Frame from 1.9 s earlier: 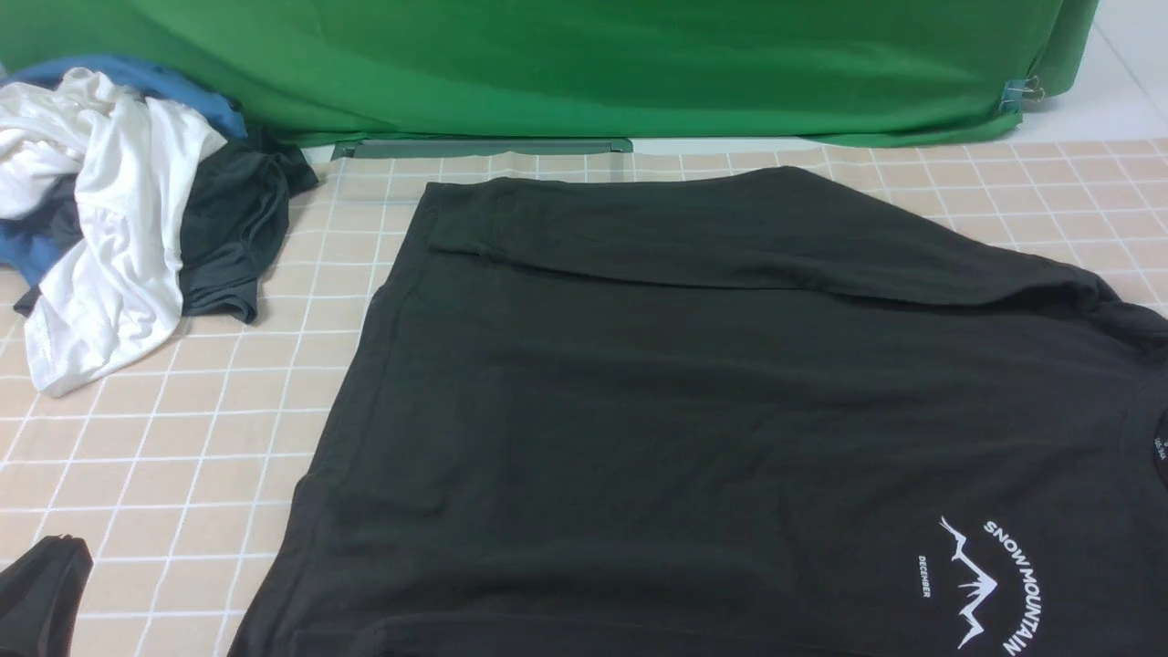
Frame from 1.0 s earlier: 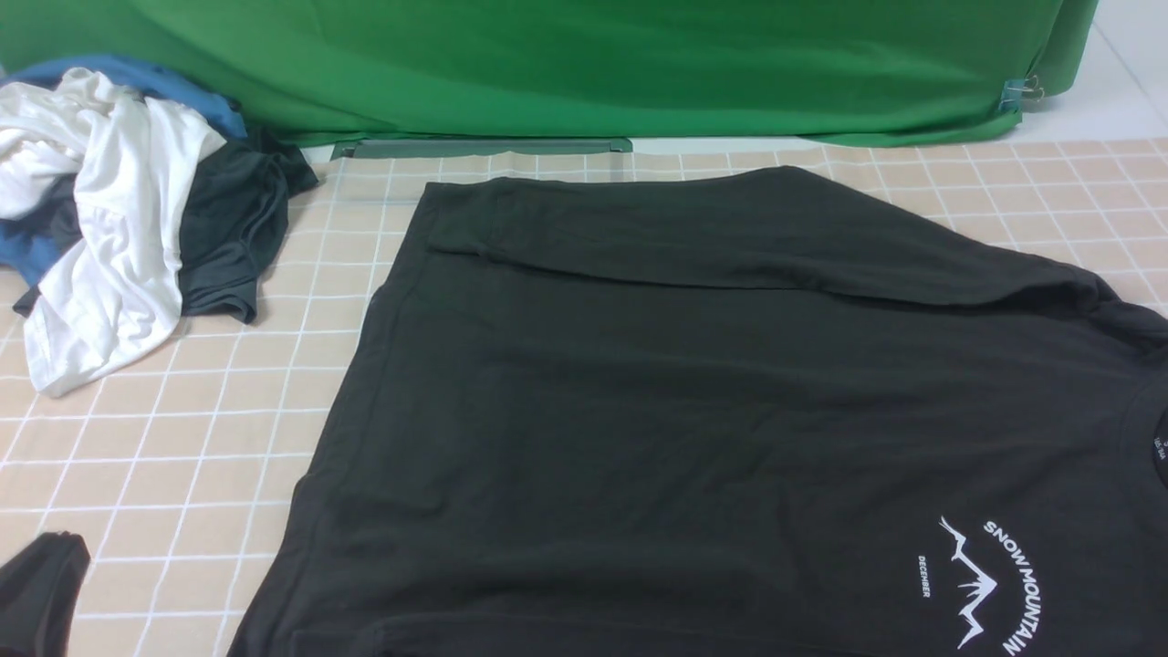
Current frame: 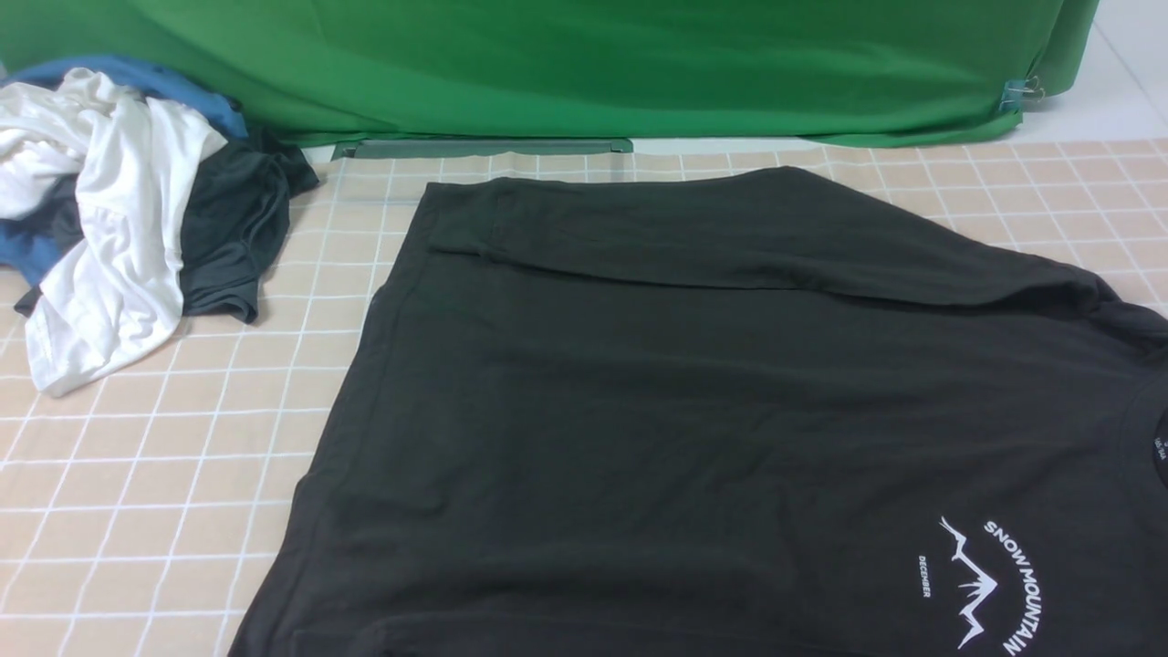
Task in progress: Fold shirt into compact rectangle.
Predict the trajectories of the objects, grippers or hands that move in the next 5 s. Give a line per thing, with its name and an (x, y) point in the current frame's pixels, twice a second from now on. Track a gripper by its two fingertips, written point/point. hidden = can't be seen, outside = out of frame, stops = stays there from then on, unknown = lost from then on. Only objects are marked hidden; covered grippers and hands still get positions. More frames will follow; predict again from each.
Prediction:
robot's left gripper: outside (235, 497)/(238, 497) (305, 601)/(322, 604) (278, 646)/outside outside (308, 629)/(313, 631) (366, 344)/(371, 345) (389, 323)/(394, 325) (337, 358)/(378, 371) (221, 635)/(255, 641) outside

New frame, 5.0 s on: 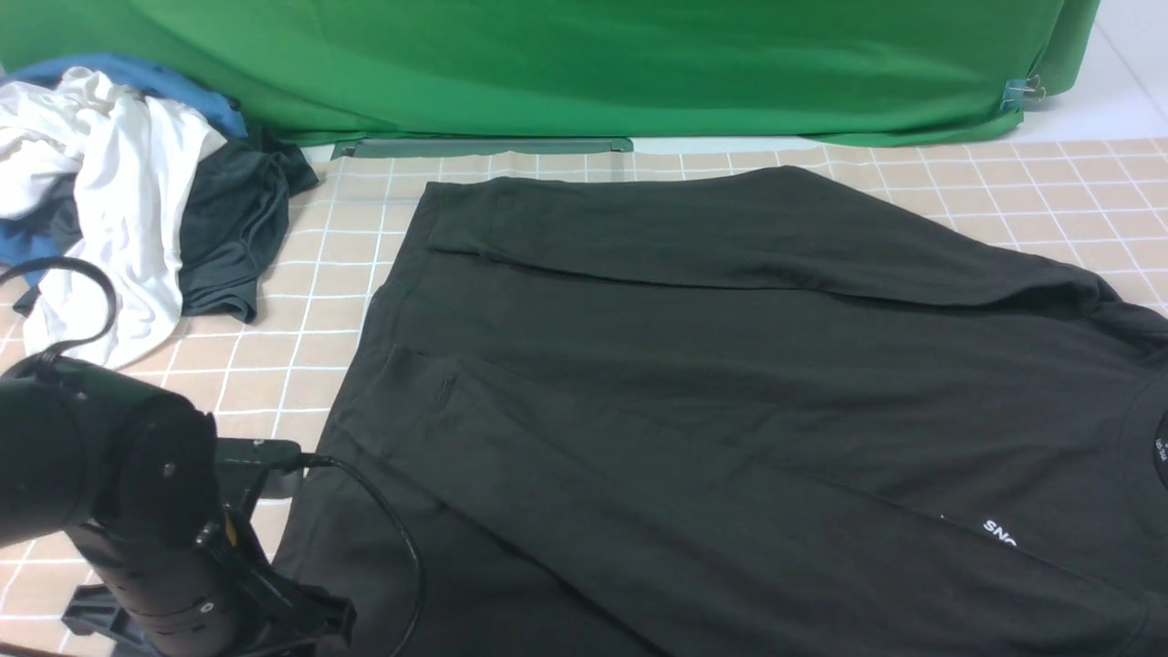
black long-sleeve shirt: (734, 449) (704, 462) (692, 467) (692, 467) (692, 467) (691, 466) (689, 463) (687, 469) (686, 477) stops
robot's left gripper: outside outside outside (243, 303)/(307, 289) (347, 258)/(397, 254) (368, 281)/(408, 281) (379, 261)/(383, 261) (330, 220)/(335, 221) (294, 336)/(299, 336) (277, 408)/(301, 408) (231, 616)/(274, 616)

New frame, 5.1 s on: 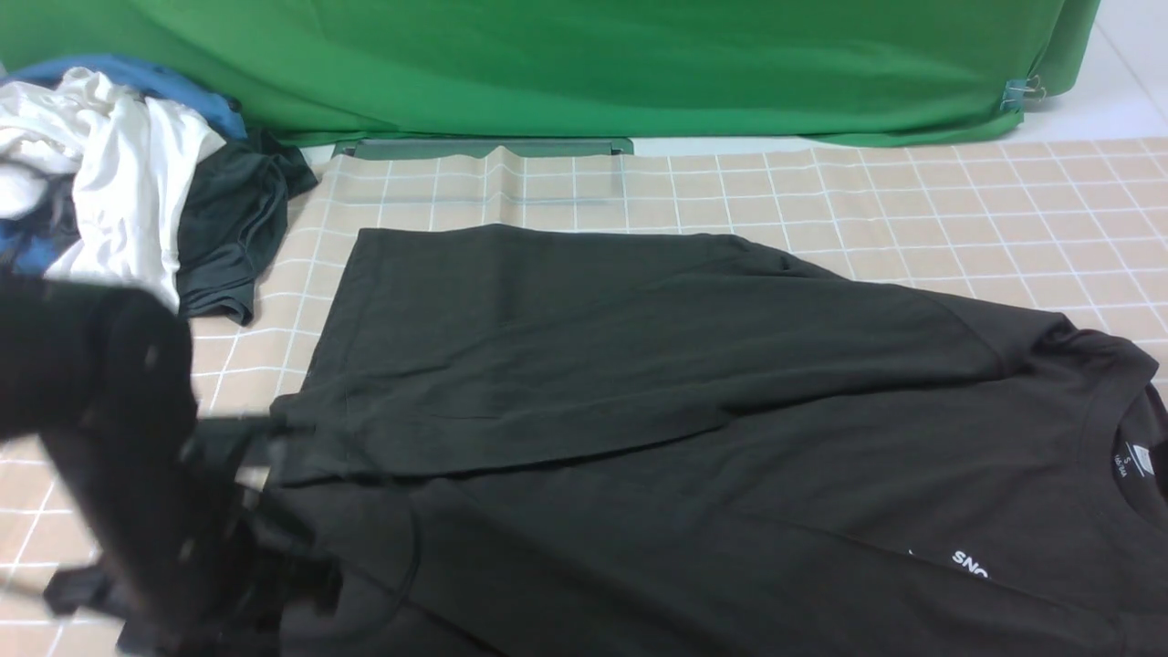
black long-sleeve shirt: (686, 478) (686, 478) (686, 478) (686, 478) (686, 478) (689, 473) (695, 462) (712, 401) (704, 360) stops
robot's left gripper: outside outside outside outside (195, 653)/(202, 653) (205, 636)/(211, 636) (240, 529)/(246, 528) (300, 306)/(305, 305) (330, 218)/(335, 216) (331, 203)/(342, 200) (337, 226)/(347, 224)
robot's right gripper: (1166, 470)/outside (1163, 441)/outside outside outside outside outside outside (1019, 428)/(1026, 422) (971, 290)/(978, 286) (895, 245)/(934, 225) (735, 281)/(757, 268)

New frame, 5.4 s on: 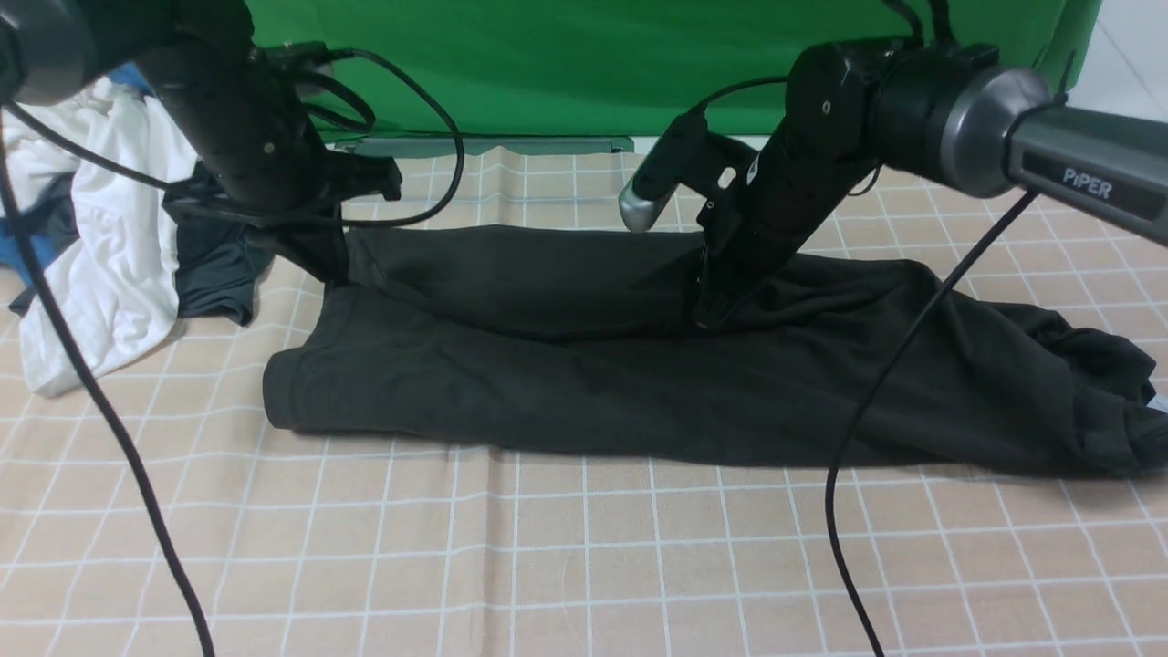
robot's left gripper: (336, 267)/(339, 267) (333, 236)/(336, 236) (334, 238)/(337, 238) (340, 246)/(343, 246) (469, 306)/(472, 306) (471, 288)/(473, 288) (371, 205)/(373, 205) (432, 330)/(434, 330) (418, 400)/(421, 400) stops
robot's right gripper: (691, 324)/(717, 279) (698, 311)/(701, 305) (696, 219)/(700, 214) (681, 197)/(706, 173) (775, 92)/(779, 89) (786, 103)/(789, 101) (831, 158)/(835, 155) (936, 208)/(966, 197) (906, 309)/(940, 300) (927, 274)/(933, 272) (946, 242)/(961, 235)

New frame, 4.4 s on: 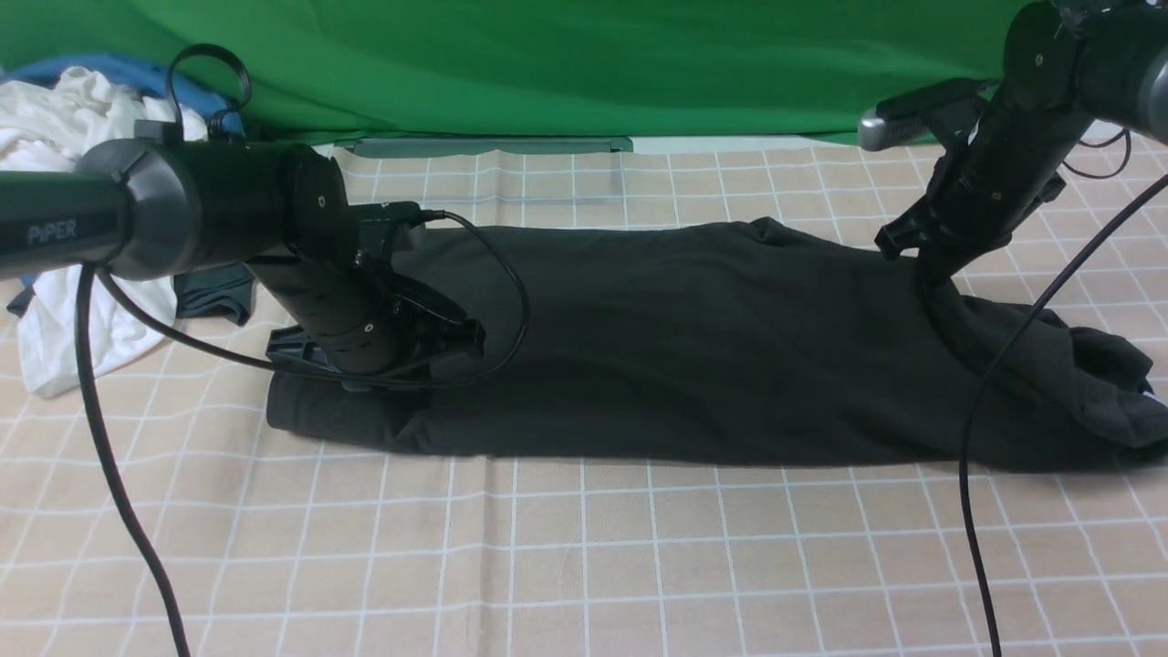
black long-sleeve shirt: (701, 350) (704, 349) (703, 352) (703, 354) (703, 354) (706, 358) (710, 362) (723, 364) (750, 362) (777, 360) (744, 348)
robot's left gripper: (418, 400)/(420, 400) (417, 401)/(420, 401) (416, 404)/(418, 404) (402, 386)/(404, 387) (410, 415)/(413, 415) (413, 415)/(415, 415) (415, 406)/(417, 406) (381, 308)/(383, 309) (367, 300)/(370, 300) (361, 303)/(363, 303) (343, 277)/(346, 277)
robot's right gripper: (926, 274)/(932, 273) (940, 254)/(947, 251) (1003, 215)/(1040, 203) outside (1136, 437)/outside outside outside (1145, 376)/outside (1125, 406)/(1159, 410) outside (1072, 156)/(1087, 156)

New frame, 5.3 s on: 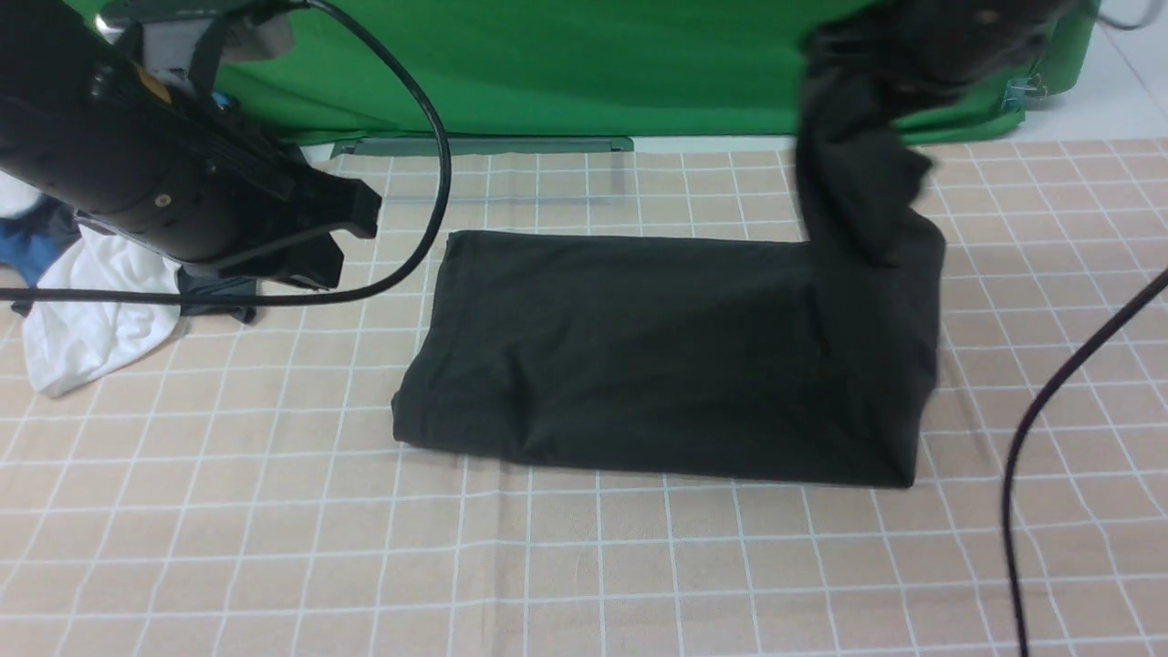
black long-sleeve shirt: (699, 336) (644, 347) (638, 353) (637, 354) (637, 354) (637, 354) (635, 354) (631, 354) (629, 354) (627, 354) (611, 356)
robot's left gripper: (325, 268)/(328, 268) (321, 265)/(324, 265) (321, 264)/(325, 264) (378, 262)/(381, 262) (444, 311)/(483, 310) (467, 348)/(509, 348) (458, 330)/(460, 331) (411, 320)/(413, 321) (369, 288)/(395, 296) (487, 337)/(489, 337) (431, 374)/(433, 375)
robot's right gripper: (820, 126)/(834, 126) (579, 205)/(592, 207) (500, 223)/(553, 236) (703, 217)/(707, 216) (709, 230)/(713, 228) (694, 225)/(698, 224) (693, 226)/(697, 224) (697, 243)/(701, 242) (661, 306)/(670, 302) (678, 405)/(684, 402) (709, 342)/(713, 340)

